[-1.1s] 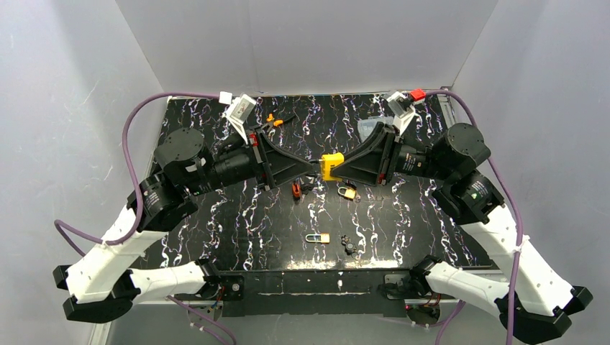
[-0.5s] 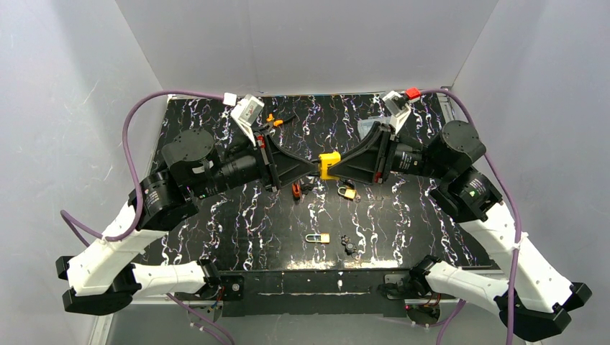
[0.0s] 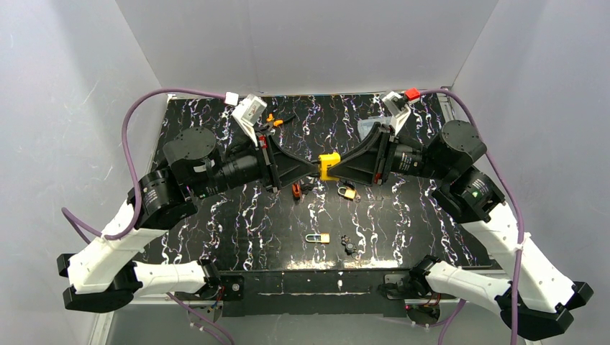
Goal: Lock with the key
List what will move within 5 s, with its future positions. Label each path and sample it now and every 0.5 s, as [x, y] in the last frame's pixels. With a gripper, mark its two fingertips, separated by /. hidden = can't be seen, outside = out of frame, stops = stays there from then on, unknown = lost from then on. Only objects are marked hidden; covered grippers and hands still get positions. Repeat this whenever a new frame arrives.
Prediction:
yellow padlock: [327, 167] [328, 167] [329, 166] [330, 165] [330, 166] [328, 169] [318, 175] [313, 169] [319, 166] [324, 166] [324, 165]
left gripper: [319, 166]/[319, 172] [320, 166]/[320, 172] [321, 165]/[321, 170] [321, 164]/[321, 170] [322, 165]/[322, 170] [320, 168]/[320, 174] [308, 174]/[308, 180] [303, 167]/[302, 173] [308, 162]/[307, 168] [313, 161]/[312, 167] [314, 161]/[313, 166]
right gripper: [327, 170]/[328, 174] [328, 170]/[329, 174] [329, 169]/[330, 173] [331, 168]/[332, 172] [331, 168]/[332, 173] [330, 171]/[330, 177] [340, 170]/[337, 185] [342, 166]/[342, 179] [339, 163]/[341, 174] stops

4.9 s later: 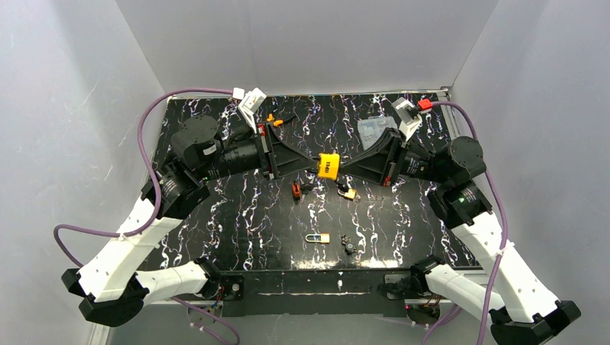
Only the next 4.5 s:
yellow padlock: [326, 166] [318, 164] [295, 165] [251, 180] [246, 195] [249, 202] [249, 209] stops
small silver key: [341, 166] [341, 167] [339, 163] [294, 177] [273, 185] [268, 192] [268, 200] [266, 202] [269, 212] [269, 212]
left gripper: [315, 161]/[315, 167] [308, 160]/[307, 165] [287, 162]/[287, 167] [246, 176]/[244, 182] [242, 191]/[239, 196] [245, 196]/[240, 205] [245, 199]/[236, 216] [242, 195]/[228, 214] [242, 184]/[222, 202] [280, 177]/[266, 187]
right gripper: [340, 166]/[339, 171] [343, 167]/[343, 171] [342, 164]/[342, 167] [294, 175]/[295, 179] [272, 183]/[275, 186] [267, 189]/[271, 192] [266, 197]/[271, 199] [263, 196]/[270, 198] [268, 193]/[280, 195] [300, 171]/[315, 176]

